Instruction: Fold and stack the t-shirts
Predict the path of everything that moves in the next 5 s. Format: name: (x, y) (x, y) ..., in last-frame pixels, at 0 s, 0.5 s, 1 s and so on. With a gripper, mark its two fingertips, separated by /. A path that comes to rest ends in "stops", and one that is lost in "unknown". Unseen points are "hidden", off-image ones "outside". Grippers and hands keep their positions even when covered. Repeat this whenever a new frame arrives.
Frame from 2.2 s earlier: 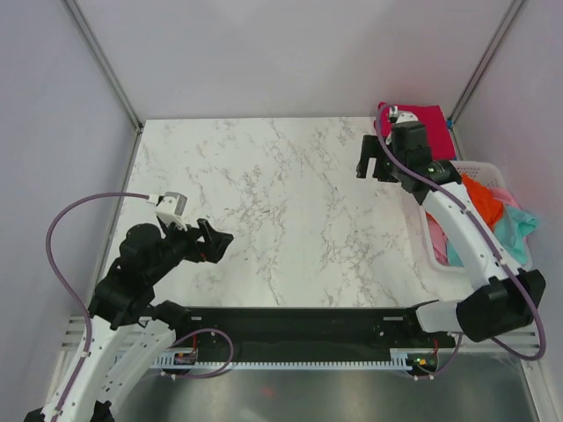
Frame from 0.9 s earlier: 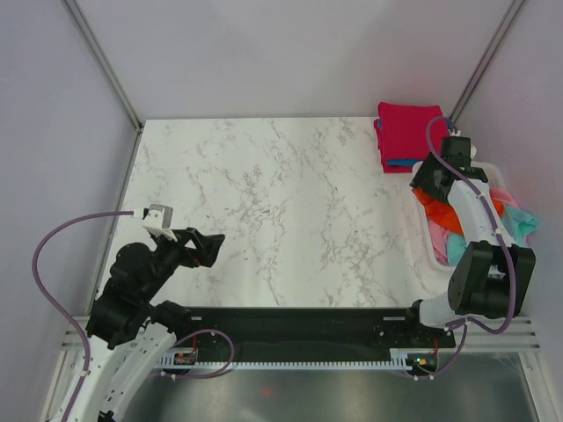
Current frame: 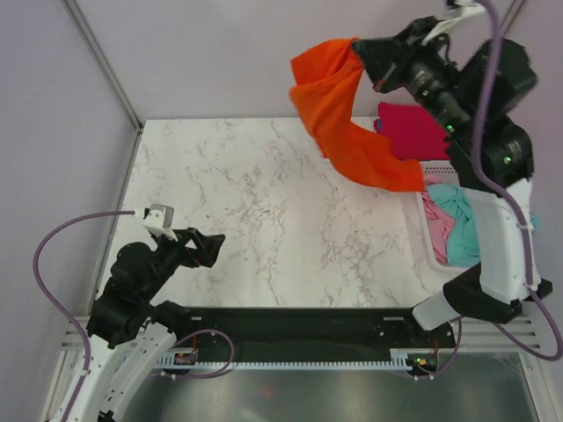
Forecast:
orange t-shirt: (348, 127) (271, 158) (232, 208) (231, 209) (231, 209) (231, 209) (231, 209) (232, 210) (237, 212) (248, 215) (248, 215)
robot's left gripper: (196, 229)/(223, 234) (193, 230)/(220, 233) (183, 229)/(212, 229) (171, 233)/(200, 226) (171, 234)/(199, 226) (172, 234)/(200, 227) (172, 234)/(200, 227) (171, 234)/(200, 226) (169, 246)/(195, 230) (179, 266)/(193, 248) (176, 262)/(185, 248)
robot's right gripper: (354, 42)/(354, 42) (362, 184)/(392, 189) (274, 237)/(303, 233) (233, 259)/(261, 251) (285, 254)/(306, 253) (285, 247)/(300, 247) (289, 242)/(296, 242) (298, 236)/(298, 236) (338, 237)/(338, 237) (346, 238)/(346, 238) (342, 239)/(342, 239)

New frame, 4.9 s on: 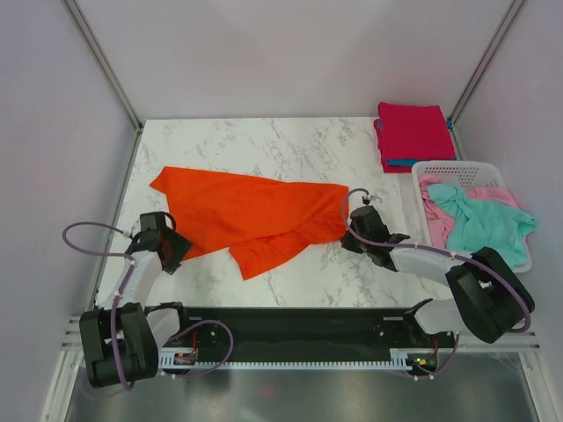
orange t-shirt: (248, 215) (251, 214) (261, 212) (282, 211) (286, 213) (276, 230) (274, 238) (274, 238) (274, 238) (278, 212) (281, 203)
robot's left gripper: (178, 263)/(188, 248) (180, 254)/(180, 254) (168, 210)/(168, 210) (137, 180)/(137, 180) (93, 138)/(93, 138) (166, 136)/(166, 136) (178, 170)/(194, 160) (188, 195)/(200, 187) (198, 192)/(207, 185) (203, 167)/(211, 161) (191, 153)/(201, 145)
robot's right gripper: (343, 239)/(343, 239) (342, 240)/(342, 240) (349, 229)/(349, 229) (405, 169)/(405, 169) (485, 139)/(485, 139) (351, 107)/(351, 107) (329, 119)/(353, 121) (325, 178)/(346, 180) (314, 182)/(334, 185) (318, 148)/(336, 152) (323, 138)/(342, 142)

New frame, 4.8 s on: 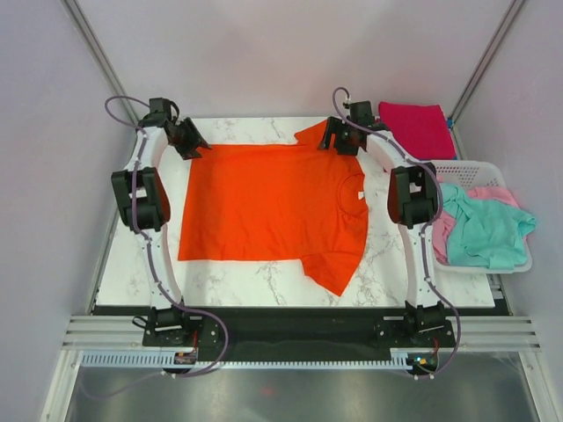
orange t-shirt: (281, 203) (281, 203) (281, 203) (281, 203) (281, 203) (281, 203) (281, 203) (280, 195) (278, 186) (280, 183) (280, 182)
robot's left gripper: (202, 155)/(210, 148) (179, 214)/(188, 205) (175, 258)/(180, 247) (177, 263)/(181, 253) (181, 254)/(181, 254) (184, 254)/(184, 254) (184, 254)/(184, 254) (184, 232)/(184, 232) (186, 215)/(186, 215) (186, 202)/(186, 202) (188, 195)/(188, 195)
robot's right gripper: (319, 148)/(337, 152) (326, 154)/(347, 156) (338, 238)/(357, 240) (342, 259)/(362, 263) (341, 273)/(360, 278) (325, 294)/(338, 296) (341, 294)/(341, 294) (347, 259)/(347, 259) (351, 203)/(351, 203) (351, 181)/(351, 181) (346, 171)/(346, 171)

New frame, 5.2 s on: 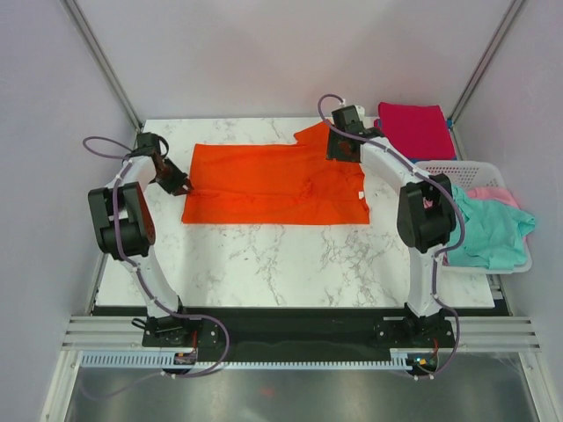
orange t-shirt: (280, 181) (280, 181) (280, 181) (280, 181) (280, 181) (281, 185) (286, 202) (287, 211) (289, 220) stops
robot's left gripper: (189, 192)/(192, 188) (178, 214)/(193, 198) (181, 238)/(192, 220) (178, 233)/(186, 215) (181, 226)/(185, 216) (183, 215)/(183, 215) (179, 230)/(179, 230) (179, 253)/(188, 233) (173, 210)/(184, 194) (180, 197)/(190, 184) (180, 190)/(189, 179)
robot's right gripper: (334, 156)/(351, 158) (347, 183)/(371, 188) (346, 220)/(368, 228) (350, 215)/(367, 222) (356, 219)/(359, 220) (359, 223)/(359, 223) (373, 237)/(373, 237) (373, 245)/(391, 261) (357, 171)/(378, 180) (332, 133)/(351, 136) (331, 143)/(340, 145)

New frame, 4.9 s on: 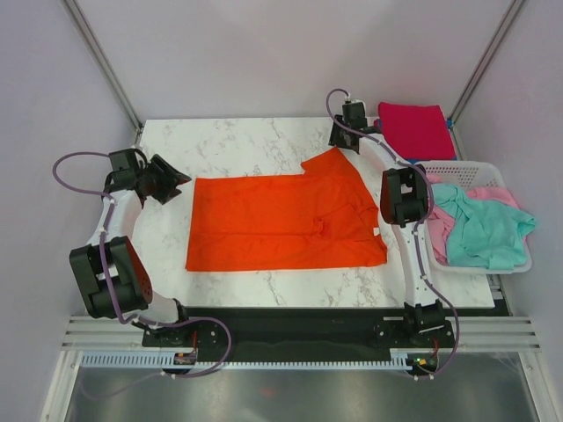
orange t-shirt: (289, 220) (289, 220) (289, 220) (289, 220) (289, 220) (287, 220) (286, 223) (285, 232) stops
robot's left gripper: (180, 190)/(189, 179) (181, 177)/(190, 167) (186, 180)/(195, 173) (195, 181)/(204, 175) (199, 179)/(199, 179) (200, 183)/(200, 183) (197, 186)/(197, 186) (192, 200)/(192, 200) (191, 206)/(191, 206) (174, 210)/(193, 199) (202, 206)/(221, 201)
robot's right gripper: (331, 143)/(342, 145) (334, 148)/(334, 148) (330, 151)/(330, 151) (329, 151)/(329, 151) (330, 151)/(330, 151) (328, 158)/(328, 158) (331, 170)/(331, 170) (345, 191)/(345, 191) (355, 219)/(355, 219) (359, 237)/(373, 244) (346, 246)/(362, 253)

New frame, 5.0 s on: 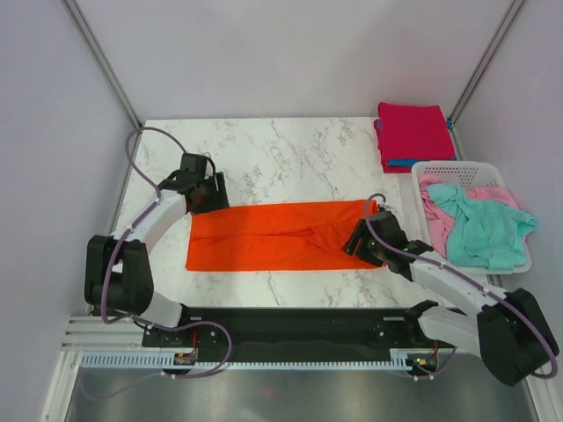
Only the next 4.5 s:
orange t-shirt: (287, 236) (285, 229) (278, 216) (275, 210) (274, 210) (274, 210) (274, 210) (274, 209) (278, 211) (282, 199)
robot's left gripper: (208, 209)/(227, 205) (217, 229)/(236, 229) (247, 258)/(261, 253) (258, 252)/(271, 245) (228, 245)/(245, 238) (214, 269)/(230, 260) (219, 279)/(233, 270) (229, 276)/(234, 273) (241, 276)/(241, 276) (249, 250)/(249, 250)
robot's right gripper: (343, 248)/(359, 255) (337, 225)/(355, 233) (299, 154)/(315, 159) (283, 145)/(299, 149) (299, 138)/(323, 140) (304, 282)/(325, 283) (293, 282)/(305, 283) (294, 283)/(299, 284) (309, 280)/(309, 280) (317, 260)/(317, 260)

